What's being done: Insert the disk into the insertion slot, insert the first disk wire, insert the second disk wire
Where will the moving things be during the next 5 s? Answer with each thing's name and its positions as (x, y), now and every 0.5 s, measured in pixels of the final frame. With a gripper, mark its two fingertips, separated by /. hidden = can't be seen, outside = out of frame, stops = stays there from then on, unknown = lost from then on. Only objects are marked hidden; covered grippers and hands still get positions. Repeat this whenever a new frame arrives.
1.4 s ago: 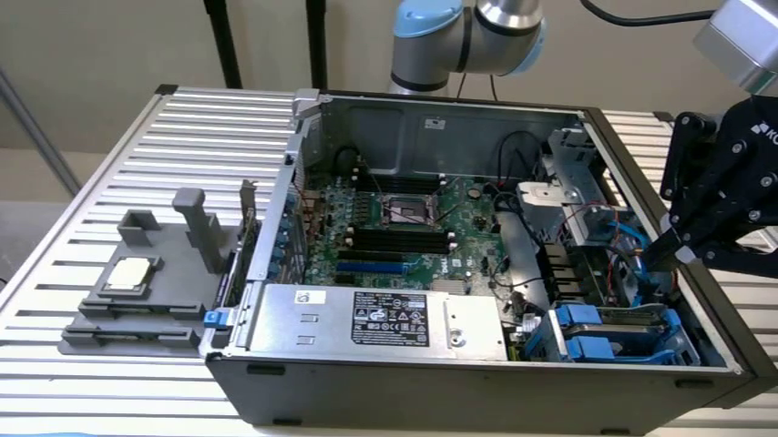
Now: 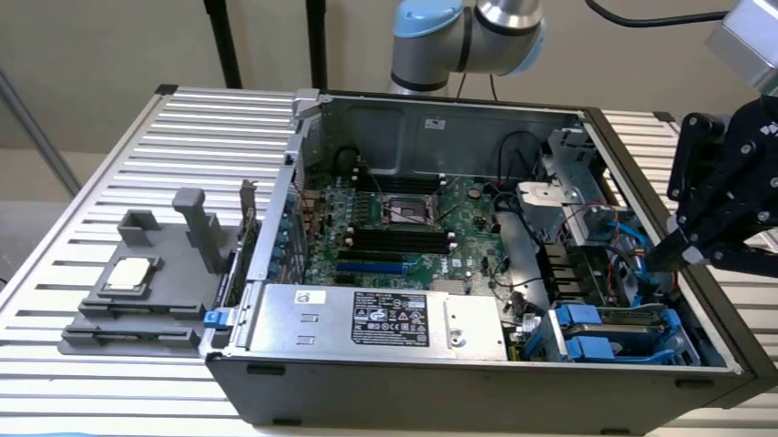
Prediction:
black two-finger gripper: (646, 259)/(650, 267) (659, 263)/(664, 272) (673, 267)/(678, 276) (678, 270)/(684, 280) (670, 273)/(676, 283) (658, 271)/(664, 281) (647, 268)/(653, 277) (636, 263)/(641, 272) (625, 258)/(630, 268) (613, 253)/(618, 263) (609, 254)/(614, 265)

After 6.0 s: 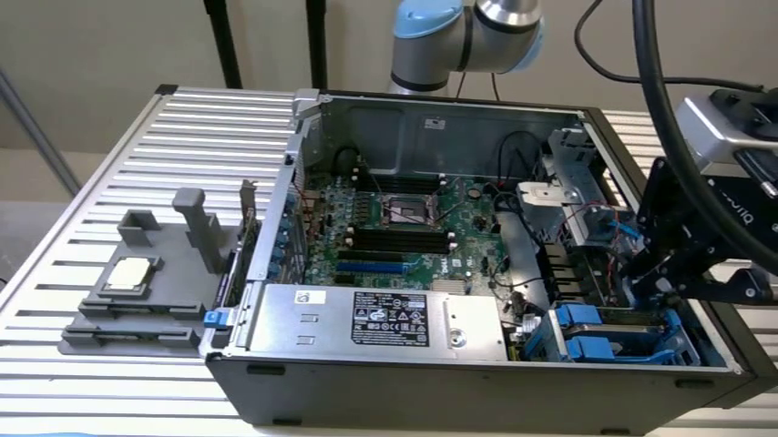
black two-finger gripper: (621, 274)/(628, 290) (637, 277)/(642, 297) (653, 280)/(656, 305) (650, 288)/(654, 310) (648, 296)/(652, 316) (642, 297)/(647, 318) (638, 296)/(643, 318) stops

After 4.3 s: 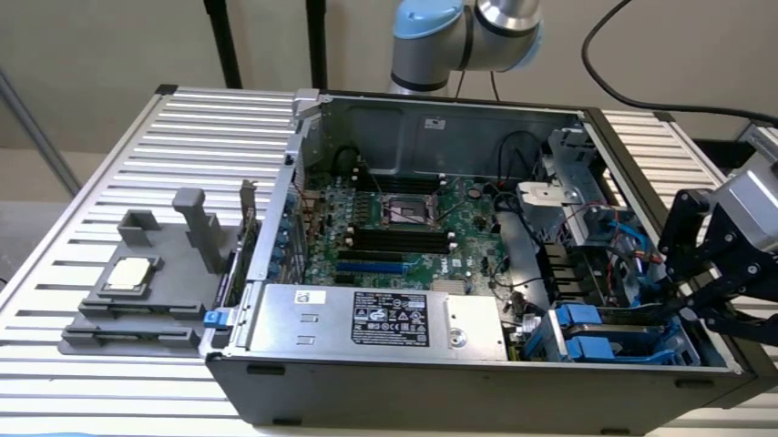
black two-finger gripper: (633, 297)/(637, 318) (635, 297)/(639, 318) (631, 297)/(634, 317) (622, 297)/(626, 314) (620, 298)/(623, 314) (617, 299)/(620, 314) stops

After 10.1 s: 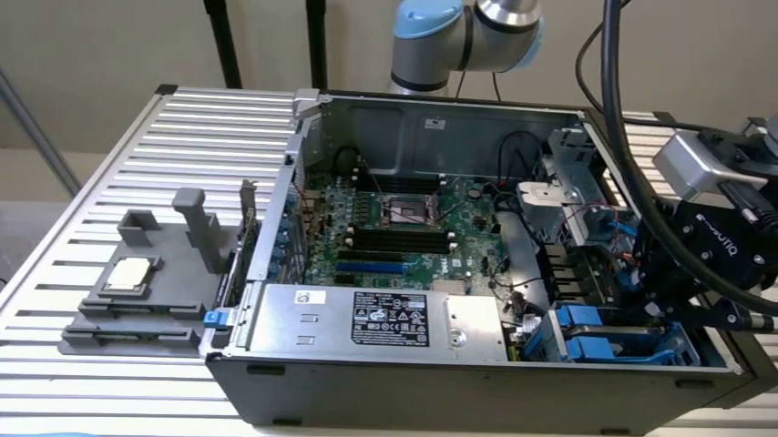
blue SATA data cable: (627, 263) (627, 263) (627, 263) (629, 263) (628, 263) (622, 263) (614, 265) (609, 266) (609, 266) (617, 265) (627, 264)
black two-finger gripper: (613, 301)/(616, 316) (612, 302)/(615, 317) (612, 303)/(616, 318) (618, 299)/(622, 314) (621, 293)/(625, 309) (613, 290)/(617, 305) (602, 289)/(607, 304) (596, 289)/(601, 303) (596, 289)/(601, 303) (600, 282)/(606, 297) (606, 274)/(612, 289)

